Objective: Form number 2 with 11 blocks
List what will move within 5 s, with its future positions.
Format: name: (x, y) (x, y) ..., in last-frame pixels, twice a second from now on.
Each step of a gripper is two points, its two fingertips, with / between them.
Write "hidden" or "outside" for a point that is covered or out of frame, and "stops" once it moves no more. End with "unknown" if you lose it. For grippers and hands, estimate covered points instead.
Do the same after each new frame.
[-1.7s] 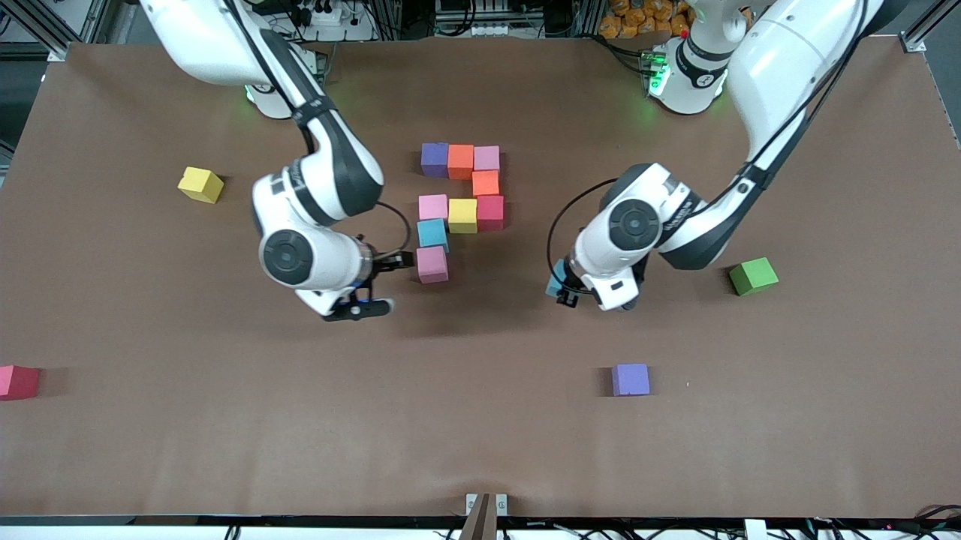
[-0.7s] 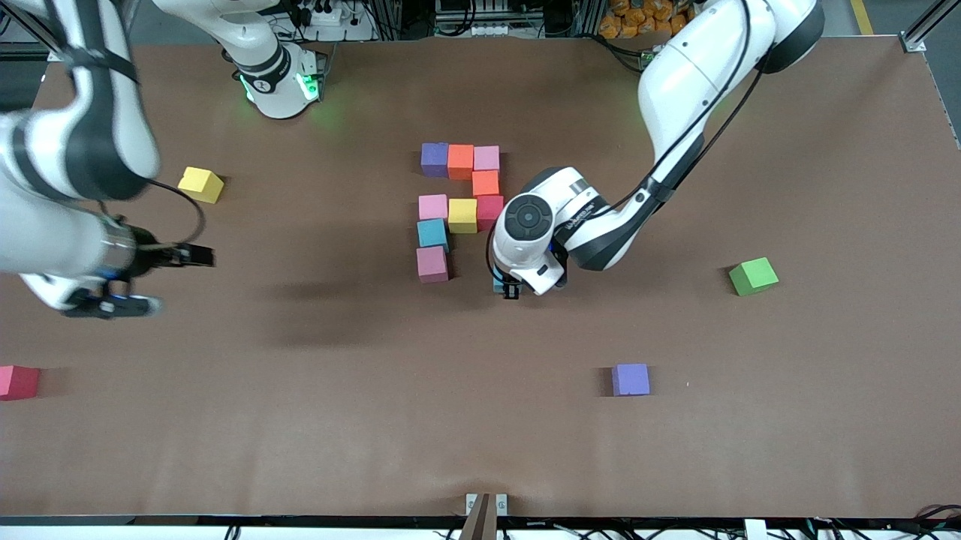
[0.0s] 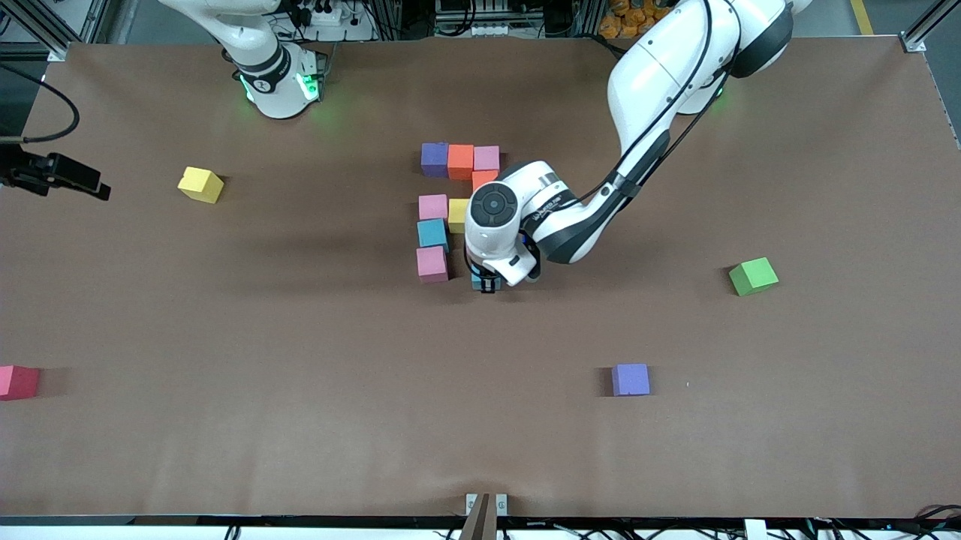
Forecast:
light blue cube: (485, 274) (476, 274) (468, 272) (462, 272) stops
robot's left gripper: (486, 285)/(486, 261) (474, 284)/(474, 260) (467, 284)/(467, 260) (462, 283)/(462, 260) (459, 281)/(459, 259) (457, 282)/(458, 257) (457, 287)/(459, 251) (456, 284)/(459, 248) (464, 277)/(469, 239) (521, 314)/(525, 273) (625, 362)/(620, 318)
robot's right gripper: (51, 190)/(107, 194) (76, 192)/(132, 193) (76, 198)/(135, 199) (80, 202)/(139, 203) (84, 204)/(144, 204) stops

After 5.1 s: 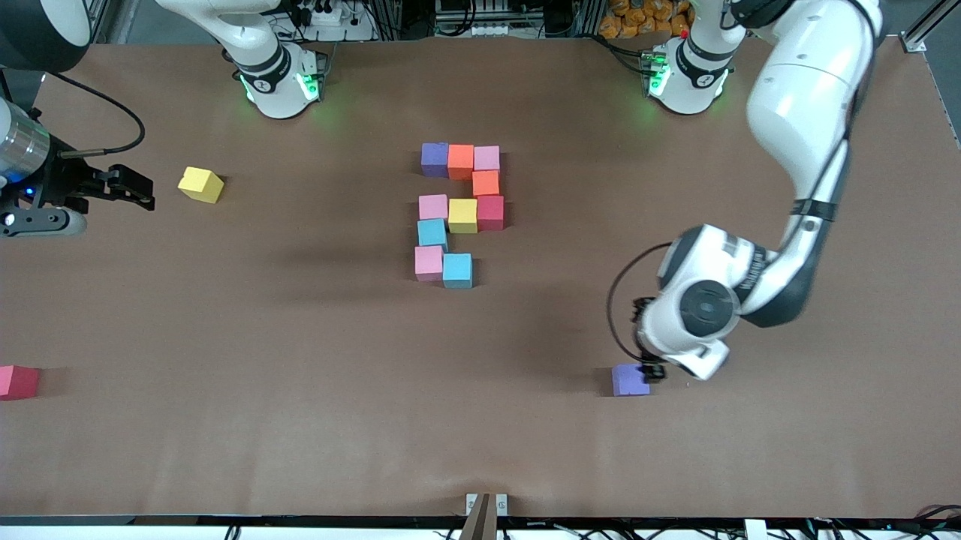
purple cube: (631, 380) (631, 380) (631, 380) (631, 380) (631, 380) (631, 380) (629, 378) (629, 375) (626, 368) (590, 341) (537, 306)
robot's left gripper: (645, 369)/(639, 324) (657, 381)/(650, 337) (646, 391)/(639, 348) (644, 399)/(638, 356) (636, 399)/(631, 357) (635, 400)/(631, 358) (634, 398)/(629, 356) (630, 393)/(626, 358) (628, 386)/(626, 360) (590, 357)/(589, 331) (534, 320)/(532, 296)
robot's right gripper: (90, 208)/(151, 205) (92, 208)/(153, 204) (92, 206)/(153, 203) (93, 203)/(154, 199) (92, 202)/(153, 198) (80, 198)/(142, 196) (66, 189)/(123, 187) (61, 184)/(117, 182) (64, 178)/(120, 175) stops

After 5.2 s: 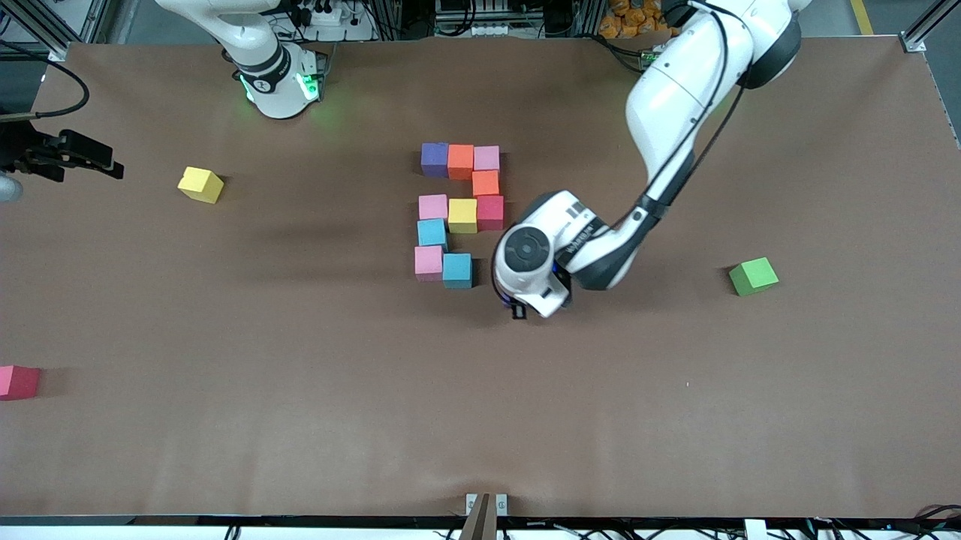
purple cube: (515, 291) (497, 273) (492, 271) stops
robot's left gripper: (515, 304)/(514, 280) (499, 283)/(500, 260) (494, 281)/(495, 258) (487, 279)/(490, 256) (488, 281)/(490, 259) (488, 283)/(490, 261) (487, 285)/(489, 262) (485, 285)/(487, 262) (486, 288)/(488, 266) stops

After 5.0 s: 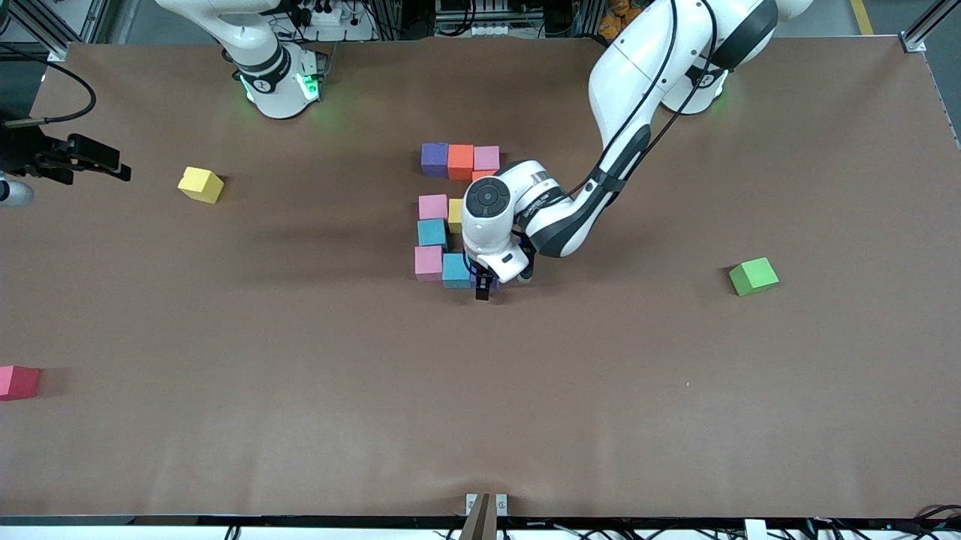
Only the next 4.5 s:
robot's left gripper: (483, 293)/(487, 258) (481, 296)/(486, 261) (486, 292)/(491, 255) (511, 296)/(516, 256) (618, 342)/(619, 296) (714, 352)/(720, 302) (715, 306)/(745, 265) (754, 241)/(807, 223) (790, 223)/(849, 209) (838, 184)/(907, 176)
robot's right gripper: (75, 179)/(129, 175) (75, 179)/(129, 176) (58, 181)/(115, 178) (48, 173)/(110, 169) (42, 172)/(106, 170) (39, 173)/(105, 171) (34, 174)/(101, 171) (26, 174)/(95, 171) stops

